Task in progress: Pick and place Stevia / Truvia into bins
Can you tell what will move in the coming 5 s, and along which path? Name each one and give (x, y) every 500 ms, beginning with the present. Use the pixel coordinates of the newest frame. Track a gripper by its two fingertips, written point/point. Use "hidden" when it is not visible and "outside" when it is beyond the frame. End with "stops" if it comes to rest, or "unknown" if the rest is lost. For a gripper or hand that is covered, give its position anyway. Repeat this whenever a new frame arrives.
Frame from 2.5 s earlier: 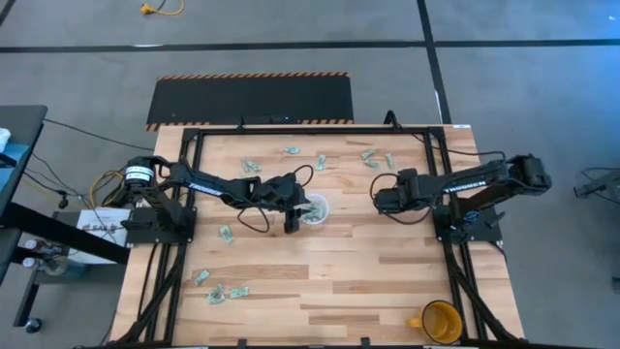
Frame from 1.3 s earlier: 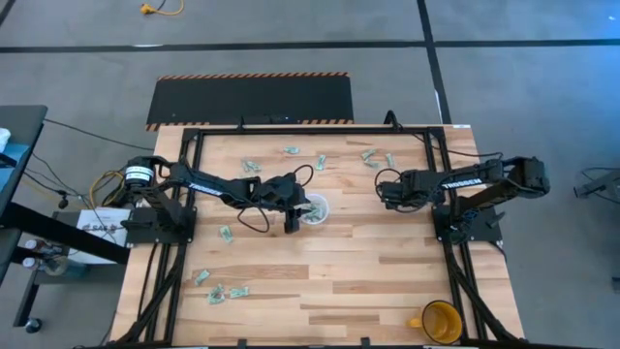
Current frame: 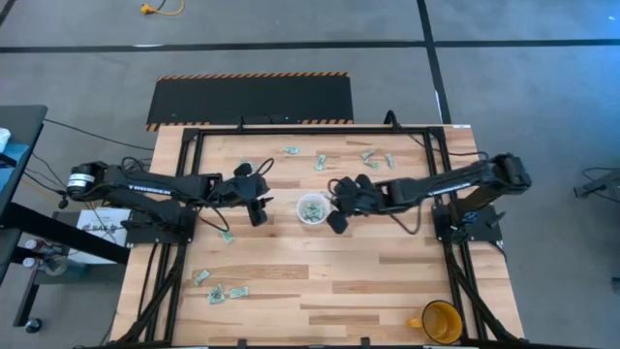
green sweetener packet: hidden hidden hidden hidden (247, 187) (247, 187) (247, 187) (247, 187) (248, 188) (280, 194) (295, 199)
robot's left gripper: (271, 190)/(274, 198) (247, 183)/(252, 189) (239, 176)/(245, 180) (243, 185)/(248, 190) (242, 187)/(247, 191) (241, 188)/(247, 193) (239, 191)/(245, 197) (239, 192)/(246, 198) (244, 195)/(244, 195) (282, 196)/(282, 196) (305, 208)/(305, 208)
robot's right gripper: (331, 202)/(331, 202) (320, 206)/(320, 206) (321, 204)/(323, 197) (338, 202)/(344, 193) stops

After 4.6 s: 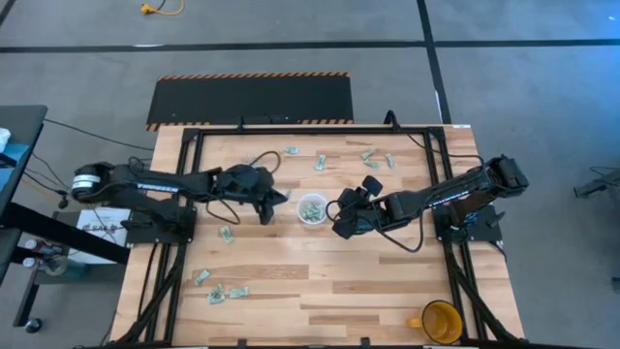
green sweetener packet: (288, 196) (296, 200) (305, 205) (312, 208) stops
robot's left gripper: (289, 199)/(289, 199) (306, 209)/(306, 209) (307, 208)/(308, 210) (284, 194)/(286, 202) (239, 173)/(246, 177) (242, 173)/(249, 175) (240, 174)/(248, 174) (244, 180)/(252, 179) (241, 180)/(250, 179) (241, 180)/(252, 179) (244, 186)/(256, 185)
robot's right gripper: (339, 203)/(344, 194) (344, 201)/(349, 194) (346, 200)/(352, 193) (346, 200)/(351, 193) (346, 200)/(351, 194) (347, 201)/(352, 194) (349, 201)/(354, 194) (353, 202)/(358, 195) (357, 199)/(361, 192) stops

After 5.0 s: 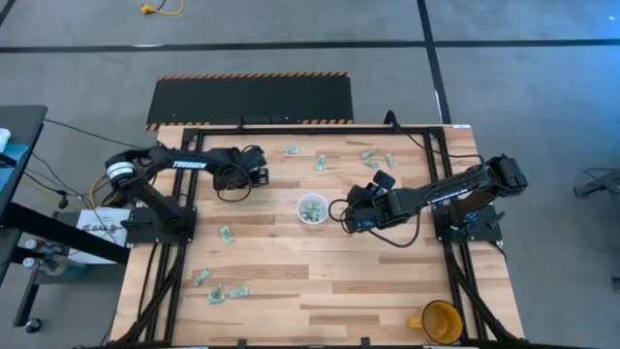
robot's left gripper: (244, 186)/(256, 185) (242, 186)/(252, 186) (247, 182)/(247, 182) (261, 178)/(261, 178) (290, 195)/(290, 195) (311, 206)/(311, 206) (310, 202)/(311, 204) (267, 182)/(271, 187) (242, 177)/(247, 180) (243, 175)/(249, 184) (242, 180)/(247, 189)

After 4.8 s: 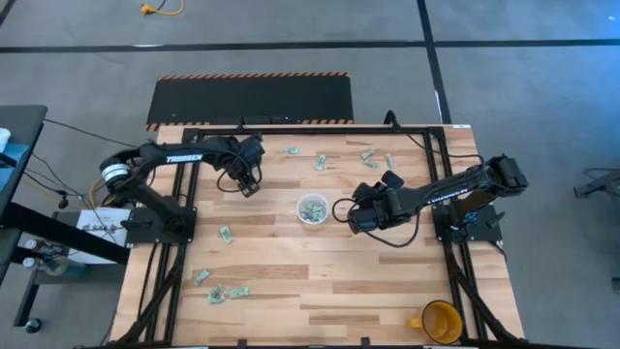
robot's left gripper: (244, 174)/(249, 184) (241, 181)/(245, 190) (243, 183)/(243, 183) (259, 180)/(259, 180) (310, 202)/(310, 202) (311, 208)/(311, 209) (306, 202)/(307, 210) (258, 211)/(262, 220) (224, 233)/(233, 237) (226, 243)/(235, 245) (223, 238)/(232, 239)

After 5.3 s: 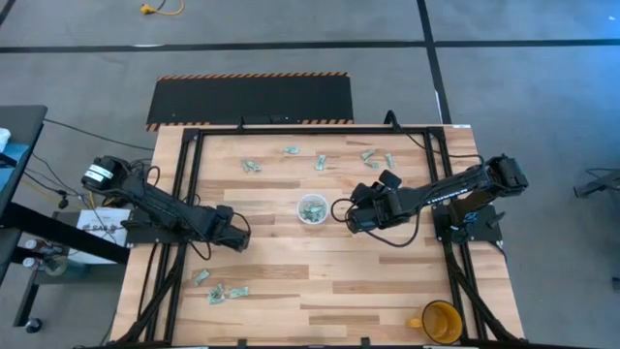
robot's left gripper: (223, 238)/(232, 240) (232, 238)/(232, 238) (282, 205)/(282, 205) (306, 198)/(306, 198) (308, 205)/(309, 207) (287, 216)/(290, 222) (247, 258)/(250, 265) (243, 284)/(244, 292) (238, 296)/(240, 304) (238, 290)/(240, 298) (239, 288)/(240, 294)

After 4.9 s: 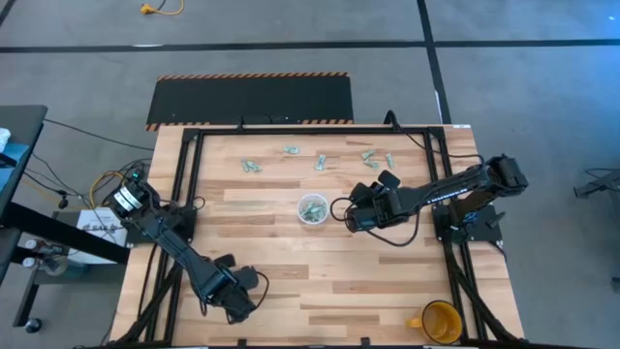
robot's left gripper: (238, 290)/(239, 295) (239, 285)/(240, 293) (240, 283)/(241, 290) (249, 282)/(249, 282) (302, 218)/(302, 218) (315, 205)/(315, 205) (313, 205)/(314, 205) (306, 202)/(308, 208) (256, 215)/(260, 223) (226, 275)/(230, 283) (218, 293)/(221, 301)

